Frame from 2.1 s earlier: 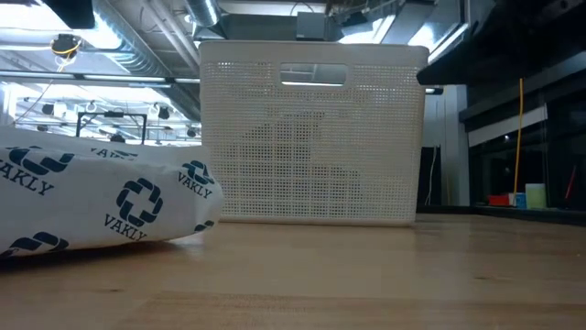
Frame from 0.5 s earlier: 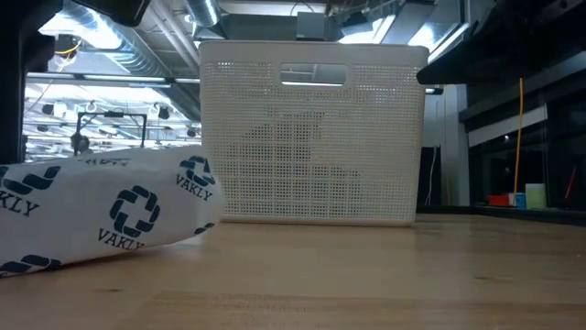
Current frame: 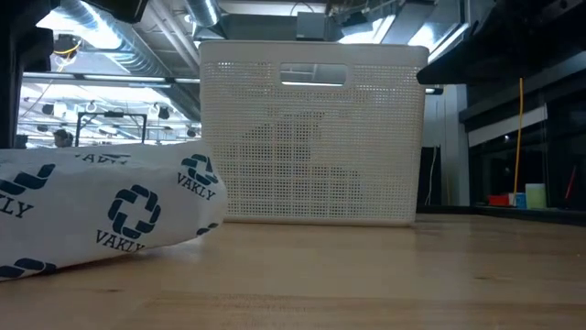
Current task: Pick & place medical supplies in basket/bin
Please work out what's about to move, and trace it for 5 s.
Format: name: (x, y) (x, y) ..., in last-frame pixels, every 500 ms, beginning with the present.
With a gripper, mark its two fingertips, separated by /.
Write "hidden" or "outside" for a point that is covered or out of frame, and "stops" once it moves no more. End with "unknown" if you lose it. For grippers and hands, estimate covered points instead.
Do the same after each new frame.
white VAKLY medical supply package: (81, 208) (78, 198) (75, 204) (78, 209) (88, 215) (93, 220) (101, 225) (137, 211) (128, 217) stops
robot's left gripper: outside (24, 116)/(9, 100) outside outside outside outside outside outside outside outside outside

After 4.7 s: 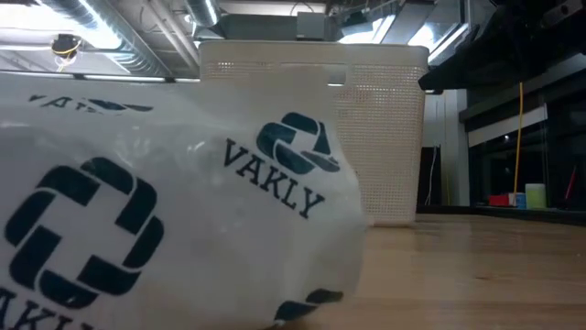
white VAKLY medical supply package: (124, 215) (124, 215) (124, 215) (124, 215) (124, 215) (129, 217) (146, 220) (122, 192) (114, 142) (134, 89) (157, 75)
robot's right gripper: (416, 79)/(415, 80) (416, 80)/(415, 81) (406, 85)/(406, 86) (402, 89)/(402, 89) (402, 89)/(402, 89) (402, 89)/(402, 89) (402, 89)/(402, 89) (402, 89)/(402, 90) (402, 89)/(402, 90) (405, 95)/(405, 96) (407, 100)/(407, 100)

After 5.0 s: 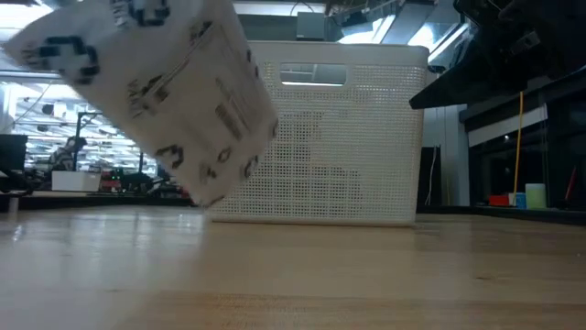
white VAKLY medical supply package: (157, 75) (175, 49) (237, 21) (285, 11) (298, 28) (311, 44) (320, 84) (328, 123) (331, 140) stops
robot's left gripper: outside outside outside outside outside outside (340, 30)/(340, 30) (350, 74)/(350, 74) (339, 72)/(341, 69) outside outside
robot's right gripper: (407, 100)/(407, 100) (407, 100)/(407, 100) (407, 100)/(407, 100) (402, 97)/(402, 97) (383, 106)/(383, 106) (380, 111)/(381, 111) (383, 116)/(383, 116) (382, 116)/(382, 116) (382, 116)/(383, 116) (384, 118)/(384, 118) (385, 120)/(385, 120)

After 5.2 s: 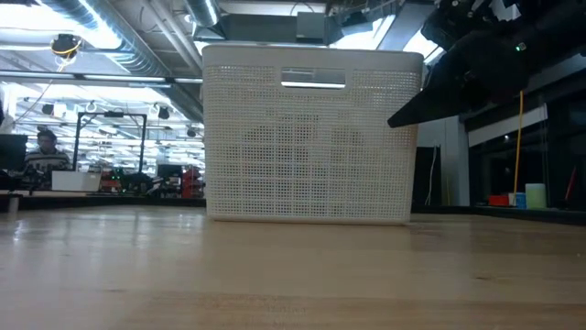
robot's left gripper: outside outside (150, 35)/(150, 35) (161, 56)/(161, 56) (165, 72)/(165, 72) stops
robot's right gripper: (385, 120)/(385, 120) (385, 120)/(385, 120) (380, 114)/(380, 114) (396, 61)/(396, 61) (443, 28)/(442, 28) (494, 29)/(494, 30) (549, 40)/(548, 40) (550, 57)/(544, 60) (533, 42)/(528, 45) (572, 26)/(566, 29) (573, 25)/(566, 28)

